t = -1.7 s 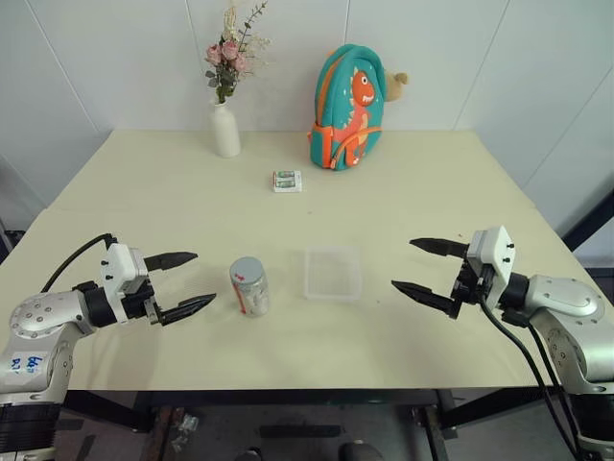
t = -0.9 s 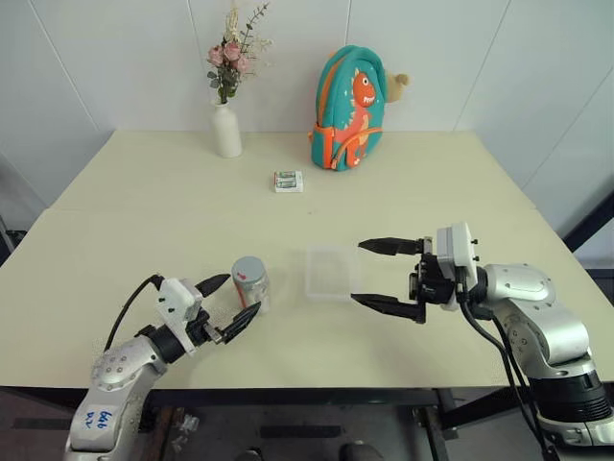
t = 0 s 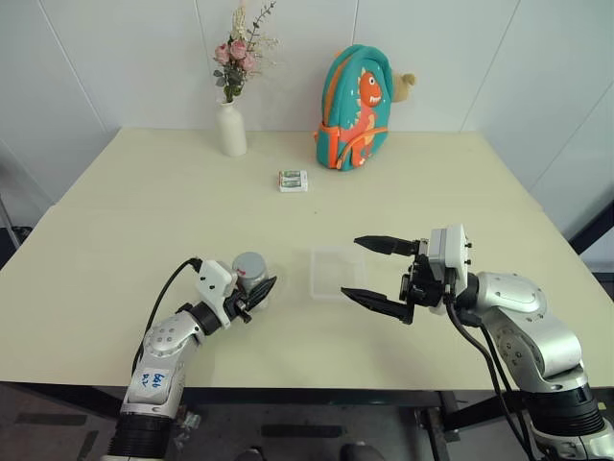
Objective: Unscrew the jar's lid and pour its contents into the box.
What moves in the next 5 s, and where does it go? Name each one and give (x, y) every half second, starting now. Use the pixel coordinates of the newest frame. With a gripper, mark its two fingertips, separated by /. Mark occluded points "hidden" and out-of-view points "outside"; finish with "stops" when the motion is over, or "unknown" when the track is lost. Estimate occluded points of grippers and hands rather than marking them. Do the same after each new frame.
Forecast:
silver jar: (252, 284) (262, 286) (272, 288) (280, 289) (280, 290) (281, 293) (280, 296) (274, 288) (272, 281) stops
grey lid with red mark: (249, 266) (260, 266) (270, 266) (278, 266) (279, 267) (281, 270) (280, 272) (272, 263) (270, 255) stops
left gripper: (246, 264)/(277, 278) (263, 267)/(287, 284) (281, 270)/(296, 291) (296, 272)/(304, 297) (297, 272)/(306, 297) (303, 276)/(311, 302) (304, 282)/(310, 310) (299, 272)/(304, 299) (296, 263)/(303, 290) (295, 260)/(301, 285) (296, 260)/(302, 285)
right gripper: (353, 240)/(341, 290) (325, 240)/(312, 287) (297, 240)/(283, 284) (274, 241)/(260, 281) (271, 245)/(260, 279) (269, 248)/(268, 281) (271, 251)/(278, 293) (263, 236)/(264, 283) (254, 225)/(249, 272) (284, 216)/(277, 258) (287, 221)/(281, 264)

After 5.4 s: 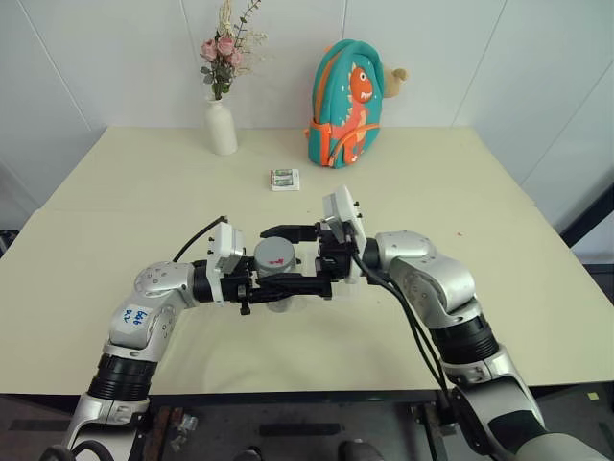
grey lid with red mark: (274, 254) (278, 252) (276, 253) (279, 255) (279, 253) (279, 251) (279, 252) (280, 253) (282, 243) (308, 204) (408, 222)
right gripper: (260, 234)/(256, 280) (269, 221)/(258, 265) (319, 213)/(311, 253) (266, 229)/(263, 274) (273, 228)/(270, 271) (281, 227)/(276, 268) (288, 233)/(289, 276) (267, 231)/(268, 276) (260, 226)/(258, 265) (286, 191)/(282, 212) (403, 207)/(383, 222)

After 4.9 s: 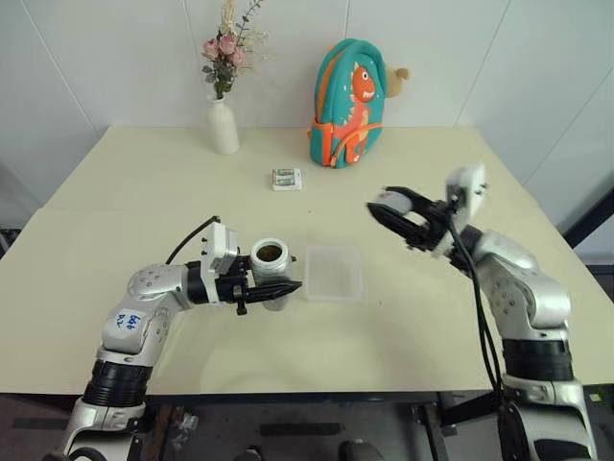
silver jar: (272, 274) (267, 261) (268, 245) (282, 216) (308, 189) (332, 213) (316, 202) (227, 189) (170, 224) (170, 237) (170, 237)
grey lid with red mark: (392, 204) (440, 267) (443, 283) (444, 283) (444, 283) (444, 283) hidden hidden (444, 283) stops
small brown pellet: hidden hidden hidden hidden hidden (345, 262) (353, 287) stops
left gripper: (296, 258)/(302, 284) (289, 245)/(298, 268) (288, 231)/(298, 251) (295, 209)/(305, 218) (315, 193)/(318, 164) (349, 210)/(362, 209) (334, 197)/(343, 194) (225, 189)/(235, 173) (156, 211)/(190, 215) (160, 225)/(197, 236) (173, 236)/(203, 263)
right gripper: (385, 188)/(366, 205) (444, 252)/(417, 262) (444, 259)/(414, 275) (404, 239)/(389, 279) (411, 249)/(388, 281) (401, 245)/(375, 272) (394, 243)/(369, 268) (396, 243)/(372, 271) (400, 241)/(378, 273) (398, 242)/(377, 276) (395, 243)/(377, 280)

